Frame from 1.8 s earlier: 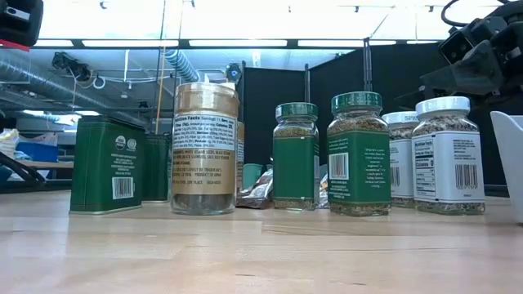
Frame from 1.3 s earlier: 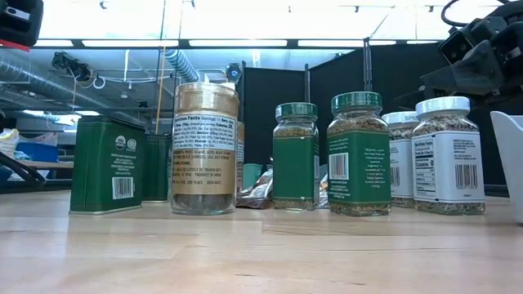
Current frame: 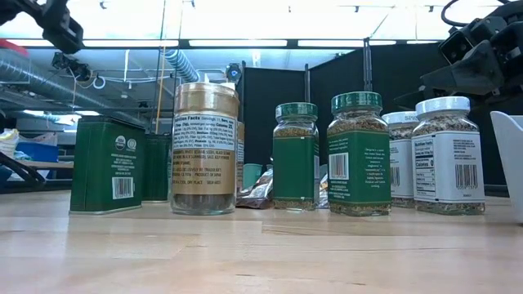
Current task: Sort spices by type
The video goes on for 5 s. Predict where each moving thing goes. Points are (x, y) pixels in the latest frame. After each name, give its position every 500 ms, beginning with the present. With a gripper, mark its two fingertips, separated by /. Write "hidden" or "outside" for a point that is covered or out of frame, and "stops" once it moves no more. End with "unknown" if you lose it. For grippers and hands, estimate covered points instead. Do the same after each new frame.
robot's left gripper: outside outside outside outside outside (180, 21)/outside (163, 103)/(187, 93) (156, 115)/(187, 108) (150, 143)/(183, 140) (156, 150)/(182, 148) (160, 148)/(177, 147)
robot's right gripper: (420, 88)/(395, 107) (413, 91)/(392, 109) (405, 85)/(388, 101) (403, 71)/(388, 95) outside/(393, 39) outside/(413, 1) outside/(412, 0) outside/(409, 5) outside/(406, 9) outside/(405, 11) outside/(404, 13)

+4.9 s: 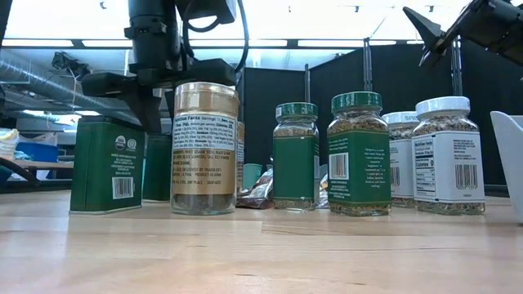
green spice tin: (161, 167) (172, 140) hidden hidden hidden hidden hidden hidden hidden hidden hidden
robot's left gripper: (161, 149)/(178, 148) (175, 127)/(190, 126) (200, 112)/(211, 111) (213, 117)/(221, 116) (216, 142)/(225, 141) (215, 149)/(224, 149) (215, 153)/(225, 152) (215, 152)/(231, 150) (235, 98)/(249, 92) (203, 63)/(219, 58) (133, 40)/(161, 32)
robot's right gripper: outside/(404, 12) outside/(404, 13) outside/(404, 13) outside/(404, 13) outside/(403, 14) outside/(403, 15) outside/(402, 16) outside/(402, 16) outside/(402, 16) outside/(399, 21) outside/(399, 23)

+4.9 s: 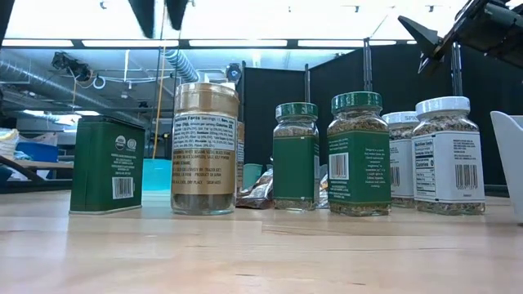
green spice tin: (107, 165) (107, 165) (107, 165) (107, 165) (107, 165) (110, 165) (109, 165) (114, 157) (132, 137) hidden hidden
robot's left gripper: (151, 40)/(176, 31) (115, 57)/(152, 48) (105, 87)/(144, 82) (101, 105)/(142, 99) (108, 117)/(148, 112) (102, 135)/(144, 127) (104, 138)/(138, 132) (110, 138)/(134, 134) (126, 124)/(145, 122) (174, 95)/(187, 93) (220, 96)/(230, 93)

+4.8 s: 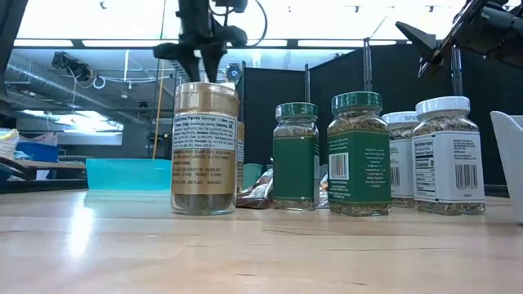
robot's left gripper: (201, 90)/(212, 88) (230, 118)/(239, 116) (232, 125)/(241, 124) (236, 124)/(246, 122) (238, 127)/(248, 125) (239, 148)/(249, 146) (242, 151)/(252, 150) (240, 151)/(256, 149) (253, 131)/(271, 125) (246, 57)/(260, 46) (206, 19)/(217, 6)
robot's right gripper: outside/(396, 29) outside/(396, 29) outside/(396, 29) outside/(396, 29) outside/(396, 30) outside/(395, 31) outside/(395, 31) outside/(395, 31) outside/(395, 30) (396, 10)/(387, 42) (372, 49)/(366, 78)

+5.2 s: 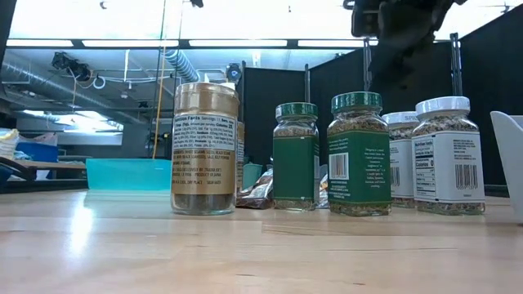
white-lidded spice jar: (404, 160) (404, 160) (406, 159) (406, 158) (403, 118) (450, 24) hidden hidden hidden hidden hidden
robot's right gripper: (369, 78)/(367, 104) (378, 128)/(382, 145) (385, 151)/(391, 161) (391, 153)/(397, 161) (384, 112)/(388, 119) (427, 4)/(426, 29) outside outside outside outside outside

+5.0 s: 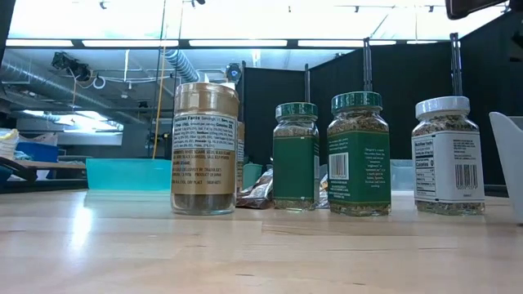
white-lidded spice jar: (447, 157) (447, 157) (447, 157) (447, 157) (447, 157) (446, 153) (445, 150) (435, 107) (422, 51) hidden hidden
robot's right gripper: outside outside (459, 67)/(466, 98) (422, 93)/(432, 116) (420, 122)/(432, 145) (430, 146)/(441, 159) (424, 144)/(434, 155) (412, 108)/(421, 119) (412, 1)/(417, 27) outside outside

